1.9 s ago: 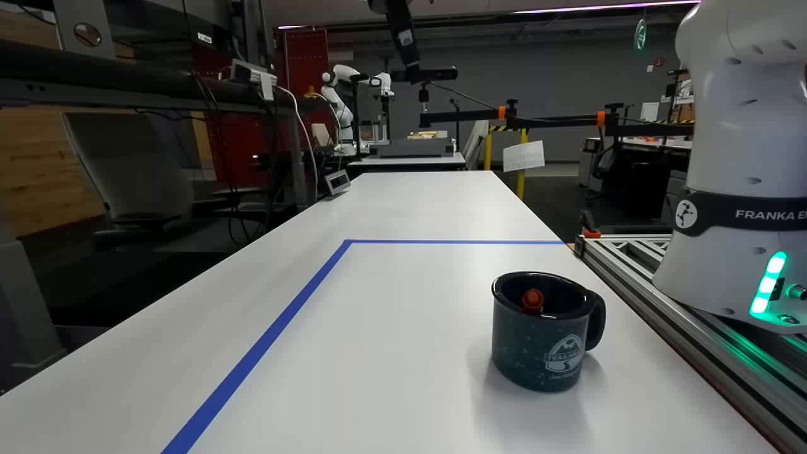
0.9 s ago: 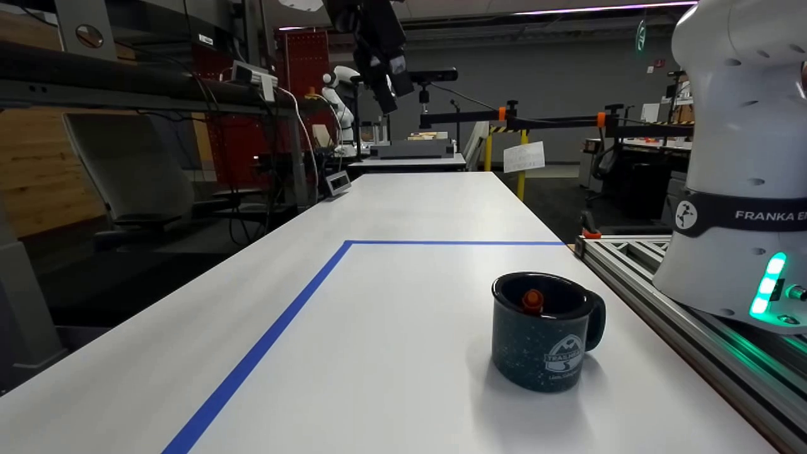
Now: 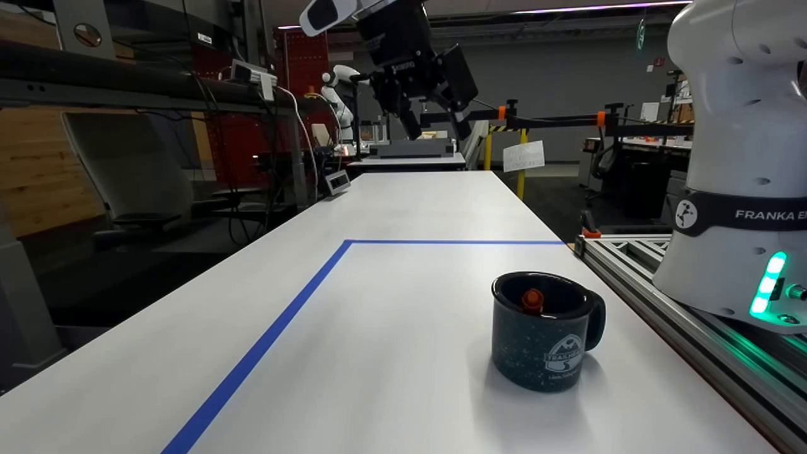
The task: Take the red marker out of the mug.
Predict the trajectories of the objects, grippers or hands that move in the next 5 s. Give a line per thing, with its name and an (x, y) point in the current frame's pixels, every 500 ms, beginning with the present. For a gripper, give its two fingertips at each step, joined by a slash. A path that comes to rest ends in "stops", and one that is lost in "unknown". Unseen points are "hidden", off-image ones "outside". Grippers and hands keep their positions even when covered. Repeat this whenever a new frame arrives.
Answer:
gripper: (417, 137)/(462, 137) (383, 178)/(446, 179) (414, 228)/(502, 221) (456, 236)/(544, 228) (462, 243)/(551, 239) (477, 263)/(566, 258) (500, 276)/(563, 276) (505, 281)/(562, 284) (518, 286)/(547, 288) (514, 287)/(545, 290) (511, 293)/(541, 296)

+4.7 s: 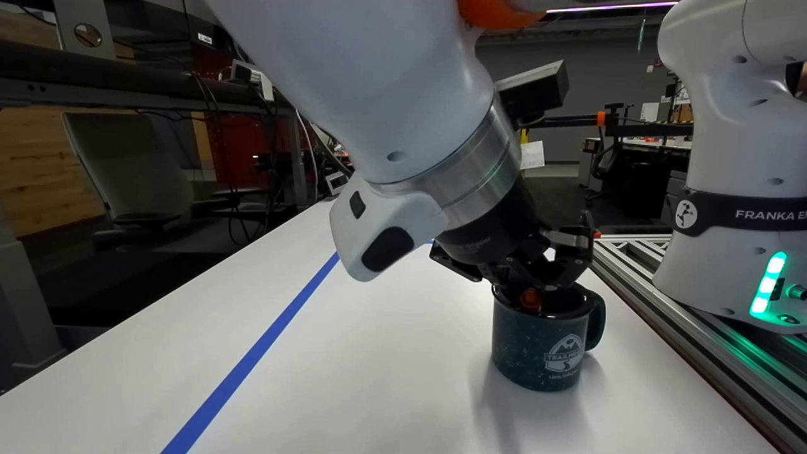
red marker: (535, 322) (536, 323) (546, 316) (554, 257) (560, 212) (559, 217) (530, 248) (510, 272) (493, 283) (475, 292) (468, 295)
gripper: (514, 289)/(542, 292) (512, 296)/(540, 300) (521, 294)/(538, 297) (536, 226)/(554, 227) (538, 163)/(553, 164) (544, 181)/(554, 182) (517, 213)/(524, 217) (486, 256)/(493, 260) (452, 272)/(459, 276) (438, 291)/(445, 296) (418, 272)/(444, 291)

